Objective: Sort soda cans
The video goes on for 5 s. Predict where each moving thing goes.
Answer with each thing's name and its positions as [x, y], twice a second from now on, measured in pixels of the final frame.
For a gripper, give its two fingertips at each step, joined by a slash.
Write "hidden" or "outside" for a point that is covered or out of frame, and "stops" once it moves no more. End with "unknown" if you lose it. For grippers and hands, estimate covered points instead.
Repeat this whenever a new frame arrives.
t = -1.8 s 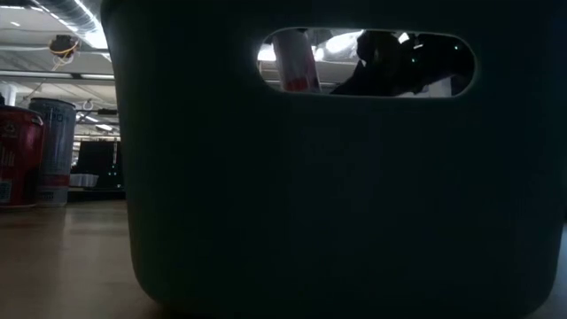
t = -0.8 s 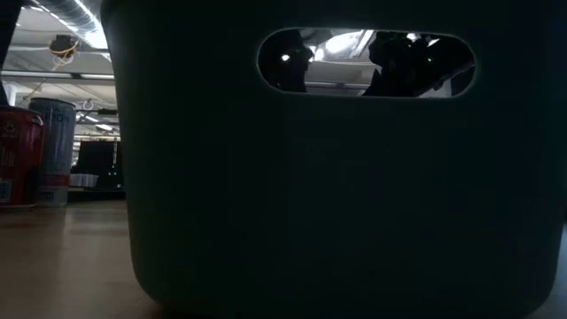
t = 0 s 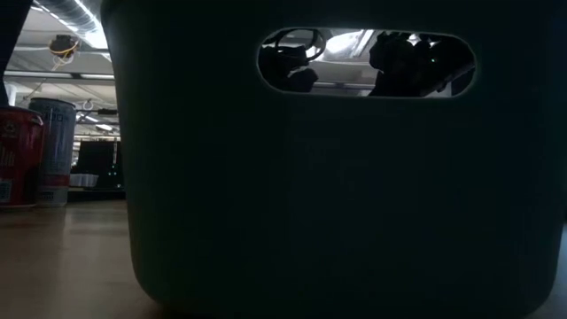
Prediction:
left gripper: [291, 126]/[310, 121] [292, 106]/[304, 103] [276, 71]/[264, 74] outside outside outside outside outside outside outside outside

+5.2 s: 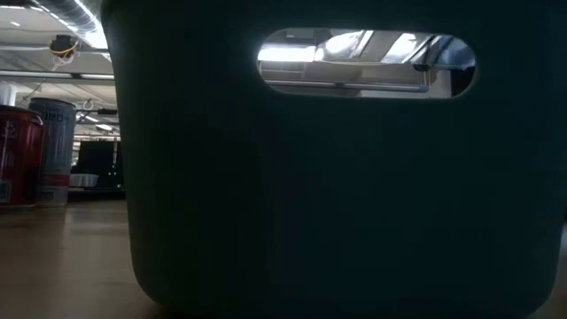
slim silver can with red band: hidden [421, 66] [342, 44] [333, 50] [321, 48] [332, 65] hidden hidden hidden hidden hidden
left gripper: outside outside [302, 42]/[283, 57] [312, 58]/[293, 74] [312, 73]/[294, 83] [277, 44]/[267, 63] outside outside outside outside outside
right gripper: outside [447, 41]/[462, 51] [387, 19]/[407, 43] [370, 15]/[389, 36] [337, 11]/[364, 29] [338, 24]/[358, 39] [319, 80]/[340, 89] [315, 119]/[337, 126] [319, 132]/[343, 137] [320, 107]/[344, 113] [341, 84]/[351, 85]

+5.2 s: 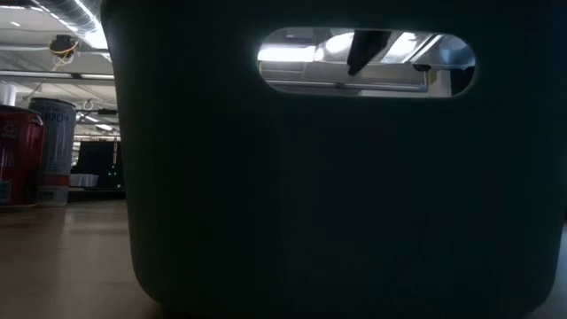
slim silver can with red band: [50, 152] [50, 152] [50, 152] [50, 152] [50, 152] [50, 152] [50, 152] [50, 152] [69, 141] [85, 132] hidden
left gripper: outside outside outside outside outside outside [85, 94]/[100, 90] [51, 126]/[61, 119] [65, 115]/[75, 108] [88, 94]/[98, 88] [121, 56]/[131, 51]
right gripper: [350, 75]/[354, 74] [349, 73]/[354, 72] [350, 73]/[354, 73] [352, 77]/[357, 77] [358, 88]/[364, 88] [364, 98]/[371, 98] [366, 104]/[373, 104] [362, 103]/[369, 103] [371, 93]/[377, 92] [382, 76]/[388, 76] [394, 49]/[400, 50]

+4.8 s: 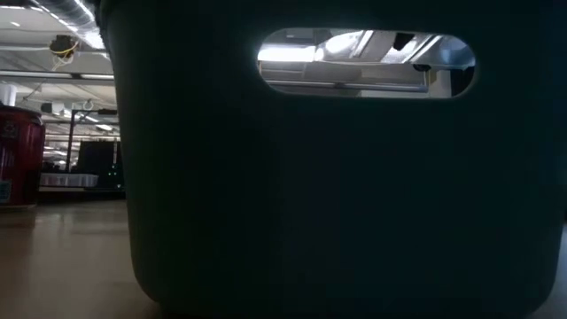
slim silver can with red band: hidden hidden [287, 2] [290, 10] [292, 18] [294, 33] [290, 72] [288, 103] hidden hidden hidden
left gripper: [121, 56]/[131, 51] outside outside outside outside outside outside [288, 80]/[293, 71] [287, 88]/[286, 80] [287, 82]/[278, 85] [283, 54]/[269, 70]

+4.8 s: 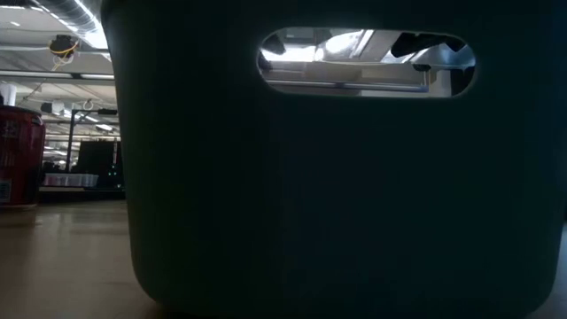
slim silver can with red band: hidden hidden hidden hidden hidden hidden hidden hidden [401, 45] [337, 6] [348, 27]
left gripper: [283, 54]/[269, 70] outside outside outside outside outside outside outside [310, 47]/[291, 54] [307, 26]/[314, 72] outside
right gripper: [391, 51]/[396, 57] outside outside outside outside outside outside outside [440, 15]/[454, 34] outside [396, 6]/[408, 24]

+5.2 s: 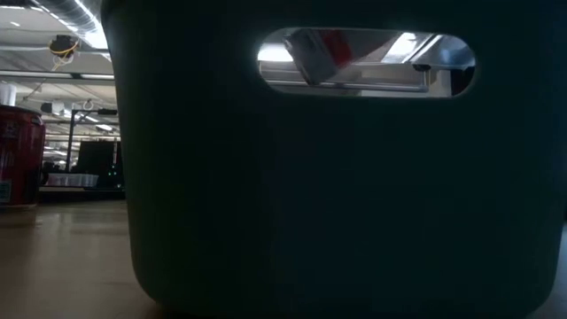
slim silver can with red band: [353, 35] [356, 36] [364, 35] [343, 65] [335, 97] [330, 124] hidden hidden hidden hidden hidden
left gripper: outside [317, 31]/[306, 41] [339, 48]/[331, 54] [307, 35]/[295, 36] outside outside outside outside outside outside outside
right gripper: [396, 6]/[408, 24] [391, 2]/[406, 19] outside [335, 22]/[358, 26] [319, 60]/[345, 60] [309, 90]/[340, 90] [313, 124]/[346, 125] [313, 122]/[350, 124] [346, 82]/[369, 86] [409, 89]/[429, 82] [429, 113]/[450, 111]

